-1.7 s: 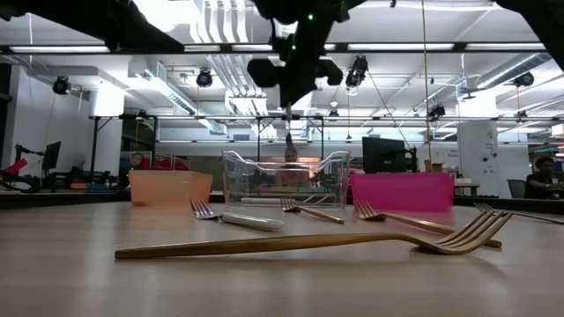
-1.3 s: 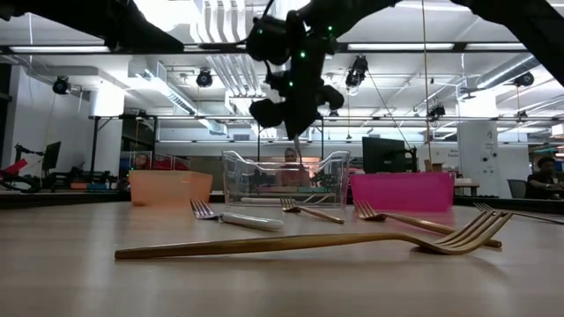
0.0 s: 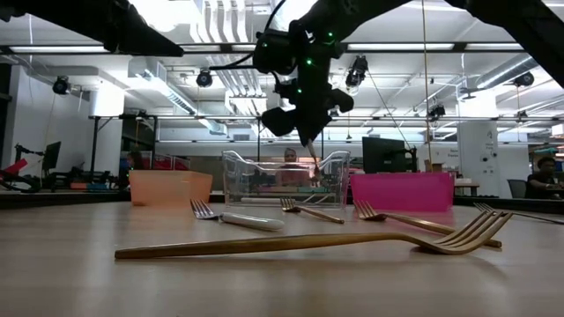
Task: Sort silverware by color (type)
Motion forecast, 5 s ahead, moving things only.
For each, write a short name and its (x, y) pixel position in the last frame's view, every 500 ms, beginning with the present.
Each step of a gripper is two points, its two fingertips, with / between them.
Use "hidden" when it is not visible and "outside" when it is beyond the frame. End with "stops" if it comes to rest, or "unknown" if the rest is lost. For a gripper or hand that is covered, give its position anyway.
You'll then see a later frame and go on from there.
white-handled fork: (316, 160) (319, 166) (317, 166) (317, 166) (316, 166) (316, 166) (314, 165) (313, 164) (308, 164) (303, 166) (300, 167)
robot's left gripper: (183, 54)/(182, 53) (183, 54)/(182, 53) (183, 54)/(182, 53) (183, 53)/(183, 52) (194, 5)/(195, 1) (189, 40)/(190, 39) stops
robot's right gripper: (307, 143)/(308, 143) (311, 150)/(312, 150) (310, 151)/(312, 150) (310, 151)/(311, 151) (310, 151)/(311, 150) (310, 151)/(311, 151) (309, 151)/(311, 151) (309, 151)/(311, 150) (302, 150)/(310, 148) (297, 150)/(309, 147) (291, 149)/(306, 146)

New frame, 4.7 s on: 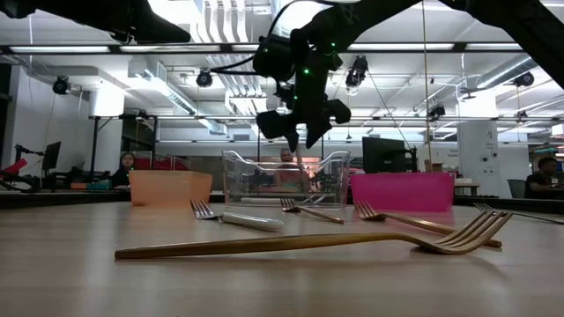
white-handled fork: (301, 166) (300, 168) (298, 169) (296, 169) (294, 170) (290, 188) (287, 200) stops
robot's left gripper: (189, 40)/(190, 39) (189, 40)/(190, 39) (189, 40)/(190, 39) (189, 40)/(190, 39) (189, 40)/(190, 39) (189, 40)/(190, 39) (189, 40)/(190, 39) (189, 40)/(190, 39) (194, 50)/(196, 47) (235, 35)/(238, 32) (281, 78)/(284, 77)
robot's right gripper: (294, 149)/(308, 146) (290, 149)/(306, 146) (289, 149)/(304, 146) (284, 150)/(300, 148) (278, 150)/(300, 147) (273, 139)/(296, 137) (266, 122)/(288, 121) (285, 97)/(299, 94) (312, 78)/(320, 80) (331, 44)/(333, 48) (338, 64)/(338, 63)

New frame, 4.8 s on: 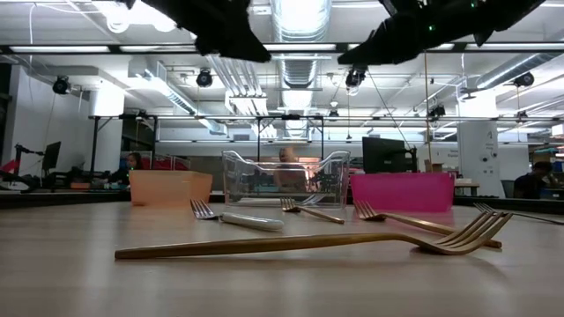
robot's left gripper: (265, 60)/(269, 59) (291, 113)/(293, 113) (285, 153)/(286, 153) (283, 172)/(286, 172) (283, 179)/(286, 180) (282, 189)/(284, 190) (277, 186)/(280, 187) (284, 165)/(284, 167) (284, 187)/(284, 188) (283, 192)/(284, 193) (280, 196)/(281, 197)
robot's right gripper: (338, 60)/(337, 61) (342, 75)/(344, 74) (350, 81)/(350, 81) (354, 65)/(354, 65) (360, 67)/(360, 67) (357, 74)/(357, 74) (357, 81)/(357, 81) (360, 85)/(360, 85) stops

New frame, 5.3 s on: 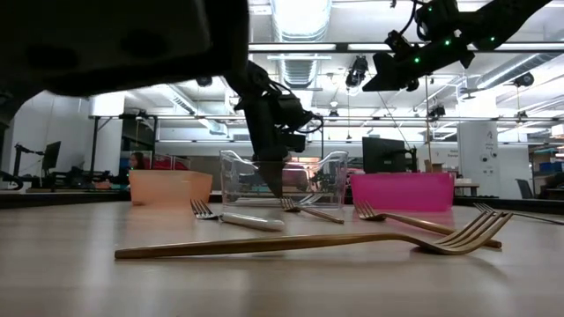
robot's left gripper: (277, 197)/(278, 198) (281, 167)/(282, 167) (282, 155)/(284, 152) (281, 165)/(287, 162) (286, 168)/(291, 166) (287, 183)/(292, 181) (282, 185)/(288, 184) (274, 196)/(280, 195) (274, 194)/(280, 193) (280, 193)/(285, 193) (267, 196)/(273, 196)

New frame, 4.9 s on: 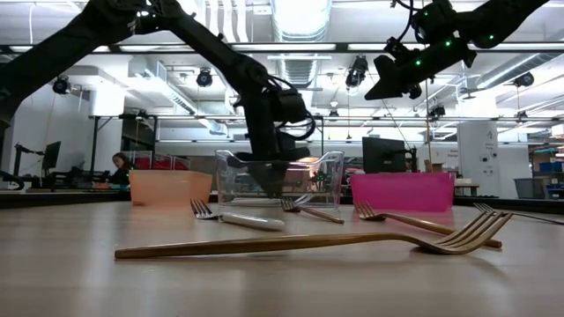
robot's left gripper: (272, 196)/(277, 196) (264, 196)/(268, 196) (273, 171)/(277, 172) (270, 139)/(273, 139) (268, 86)/(269, 84) (268, 67)/(269, 65) (267, 66)/(268, 63) (269, 59)/(269, 56) (244, 55)/(245, 54) (213, 47)/(213, 45) (209, 40)/(208, 38)
robot's right gripper: (365, 97)/(365, 97) (365, 97)/(365, 97) (364, 97)/(364, 97) (361, 106)/(361, 107) (354, 107)/(354, 107) (366, 113)/(366, 113) (407, 154)/(407, 154) (390, 171)/(390, 171) (365, 157)/(377, 164) (387, 201)/(405, 203) (384, 224)/(396, 224)

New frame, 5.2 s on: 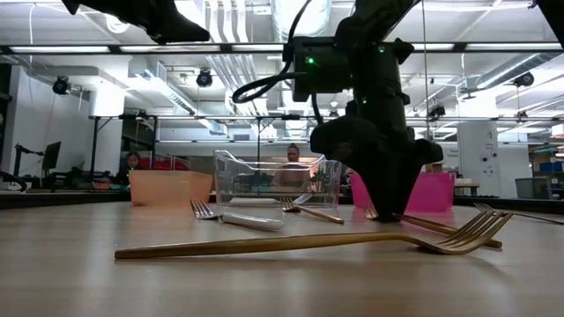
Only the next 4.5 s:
gold fork: (425, 224) (444, 221) (431, 171) (403, 126) (401, 120) (417, 135) (417, 150) (409, 162) stops
robot's right gripper: (393, 241)/(401, 239) (393, 228)/(393, 228) (385, 175)/(385, 175) (373, 119)/(373, 119) (374, 122)/(374, 122) (398, 141)/(398, 141) (401, 155)/(401, 155) (396, 167)/(396, 167) (389, 169)/(389, 169) (390, 169)/(390, 169)

